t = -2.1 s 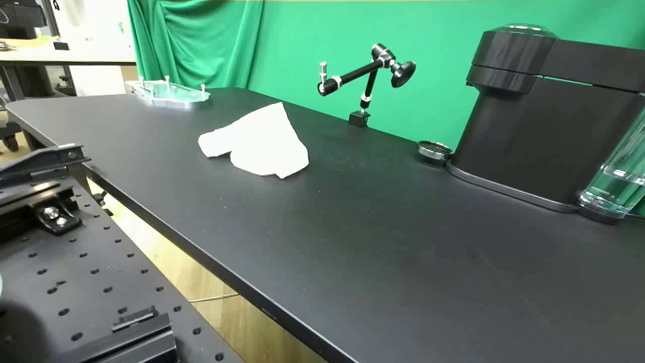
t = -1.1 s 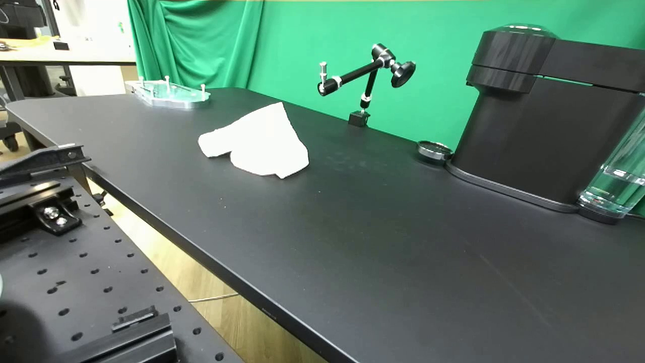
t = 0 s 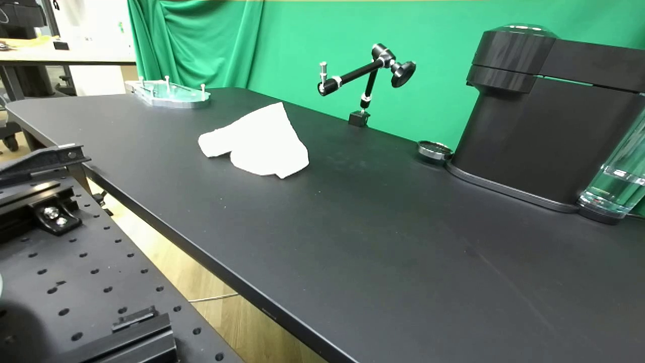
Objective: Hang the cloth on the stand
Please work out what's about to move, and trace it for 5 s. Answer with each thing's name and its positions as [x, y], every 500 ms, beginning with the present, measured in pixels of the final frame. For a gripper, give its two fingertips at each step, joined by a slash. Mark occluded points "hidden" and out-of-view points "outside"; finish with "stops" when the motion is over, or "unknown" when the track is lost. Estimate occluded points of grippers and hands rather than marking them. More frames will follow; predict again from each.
white cloth: [260, 141] [260, 141] [260, 141] [261, 142] [261, 144] [261, 144] [261, 130] [277, 92] [304, 70] [315, 72] [305, 125]
gripper: outside outside [310, 67]/[259, 64] [309, 104]/[264, 100] [300, 117]/[272, 113] [280, 119]/[274, 117] [269, 99]/[268, 98] [295, 33]/[294, 33] [325, 3]/[324, 3] [341, 6]/[340, 6] [344, 26]/[335, 24]

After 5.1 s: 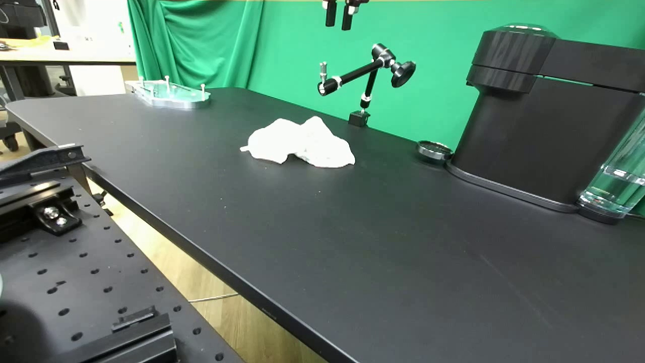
white cloth: [301, 142] [302, 141] [302, 141] [302, 141] [302, 141] [302, 141] [304, 131] [306, 105] [313, 67] [317, 75] [302, 109]
gripper: [347, 30]/[332, 27] [351, 32]/[316, 24] [331, 62]/[291, 54] [323, 102]/[285, 93] [314, 121]/[286, 113] [305, 129]/[295, 126] [302, 115]/[302, 115] [304, 53]/[304, 53] [328, 5]/[327, 5] [360, 15]/[360, 15] [369, 32]/[353, 31]

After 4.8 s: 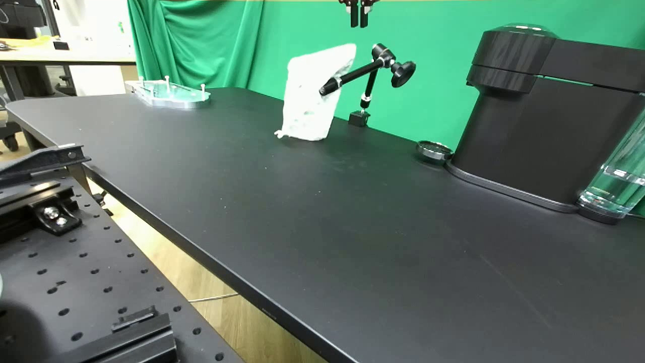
white cloth: [312, 93] [289, 130] [289, 130] [289, 130] [289, 130] [289, 130] [290, 131] [290, 132] [289, 131] [289, 122] [305, 95]
gripper: [364, 28]/[357, 28] [375, 33]/[348, 32] [334, 46]/[298, 44] [290, 68]/[252, 66] [301, 108]/[264, 104] [296, 130]/[261, 124] [296, 133]/[266, 127] [287, 138]/[275, 136] [280, 134]/[280, 134] [287, 93]/[286, 93] [320, 32]/[320, 32]

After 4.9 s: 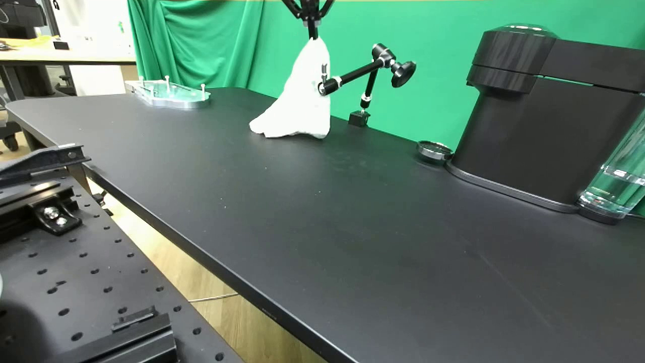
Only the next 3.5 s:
white cloth: [300, 98] [334, 74] [351, 79] [350, 91] [344, 98] [341, 102] [340, 105] [339, 108]
gripper: [315, 40]/[314, 40] outside [392, 10]/[392, 10] [381, 41]/[380, 41] [374, 67]/[374, 67] [361, 91]/[360, 91] [350, 115]/[345, 113] [356, 112]/[332, 103]

